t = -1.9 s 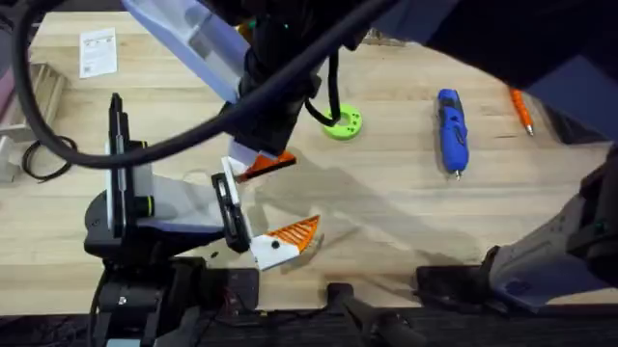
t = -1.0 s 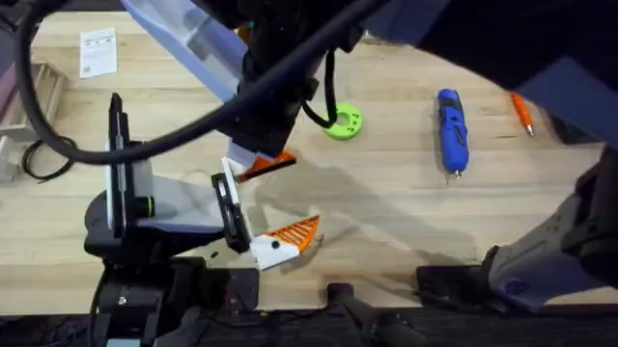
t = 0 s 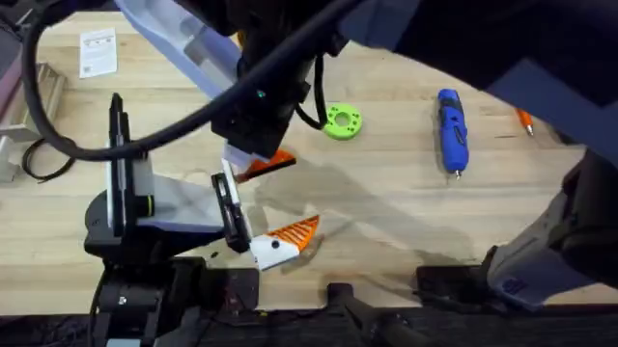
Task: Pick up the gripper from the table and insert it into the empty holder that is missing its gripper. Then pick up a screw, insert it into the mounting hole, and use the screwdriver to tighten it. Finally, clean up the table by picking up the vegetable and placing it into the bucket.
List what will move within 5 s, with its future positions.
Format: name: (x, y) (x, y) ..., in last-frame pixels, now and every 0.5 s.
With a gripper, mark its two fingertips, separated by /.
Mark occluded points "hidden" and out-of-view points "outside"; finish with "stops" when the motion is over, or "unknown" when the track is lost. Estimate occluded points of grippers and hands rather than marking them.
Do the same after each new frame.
small black screw: hidden hidden hidden (248, 160) (248, 160) (248, 160) (248, 160) (251, 167) (254, 180) (257, 187) (257, 187)
left gripper: (295, 160)/(319, 216) (295, 160)/(319, 216) (295, 160)/(319, 216) (295, 160)/(319, 216) (295, 160)/(319, 216) (295, 160)/(319, 216) (295, 160)/(319, 216) (298, 167)/(316, 208) (303, 178)/(311, 196) (306, 184)/(308, 188) (306, 184)/(308, 188)
right gripper: (247, 162)/(248, 156) (238, 189)/(249, 141) (255, 144)/(261, 97) (293, 105)/(306, 66) (350, 89)/(385, 65) (391, 94)/(436, 82) (432, 99)/(488, 99) (451, 98)/(508, 103) (454, 92)/(509, 98) (443, 89)/(494, 93) (436, 106)/(484, 109)

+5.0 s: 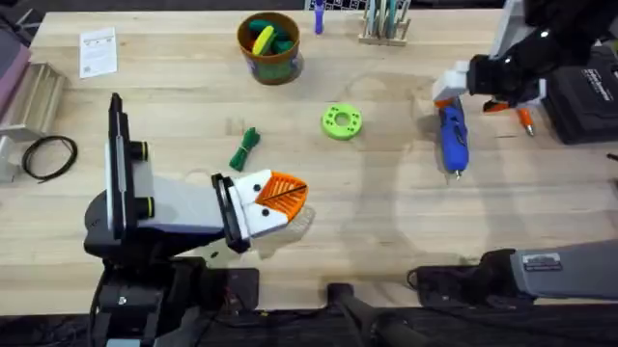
blue electric screwdriver: (453, 132) (453, 132) (453, 132) (453, 132) (452, 132) (456, 119) (479, 54) (463, 15) (401, 4) (335, 9) (285, 35)
right gripper: (436, 106)/(484, 109) (424, 120)/(470, 120) (423, 121)/(468, 121) (427, 123)/(467, 123) (437, 123)/(464, 123) (443, 109)/(469, 110) (467, 37)/(493, 44) outside outside (301, 0)/(323, 0) (268, 8)/(286, 0)

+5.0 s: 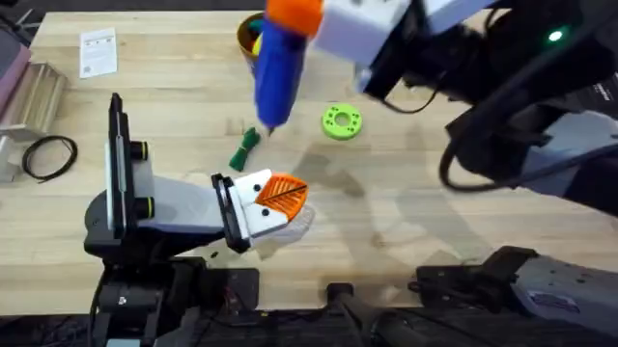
blue electric screwdriver: (285, 35) (249, 66) (253, 77) (245, 89) (239, 95) (235, 100) (234, 102) (234, 103) (258, 100) (317, 90) (377, 79)
right gripper: (268, 8)/(286, 0) (228, 66)/(242, 31) (234, 88)/(248, 50) (226, 106)/(241, 64) (222, 113)/(236, 70) (218, 120)/(233, 76) (217, 122)/(232, 78) (217, 123)/(232, 79) (240, 118)/(256, 76) (298, 103)/(316, 68) (356, 89)/(376, 60)

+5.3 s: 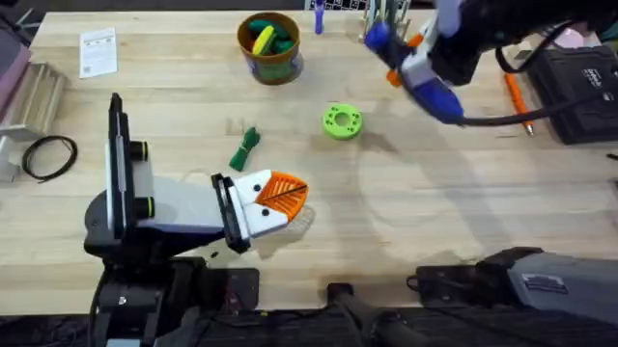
blue electric screwdriver: (413, 73) (430, 104) (421, 112) stops
green toy vegetable: (244, 149) (244, 149) (244, 149) (244, 149) (244, 149) (244, 149) (244, 149) (244, 149) (243, 149) (242, 120) (255, 55)
small black screw: (257, 187) (257, 187) (257, 187) (248, 160) (219, 143) hidden hidden hidden hidden hidden hidden
left gripper: (306, 184)/(308, 188) (306, 184)/(308, 188) (306, 184)/(308, 188) (295, 160)/(319, 216) (267, 135)/(303, 174) (242, 114)/(268, 122) (225, 105)/(251, 108) (218, 120)/(260, 141) (222, 137)/(255, 152) (237, 114)/(248, 121) (243, 50)/(263, 55)
right gripper: (391, 80)/(412, 55) (408, 115)/(413, 96) (402, 135)/(412, 92) (402, 108)/(427, 67) (448, 71)/(497, 73) (449, 122)/(508, 115) (442, 165)/(505, 144) stops

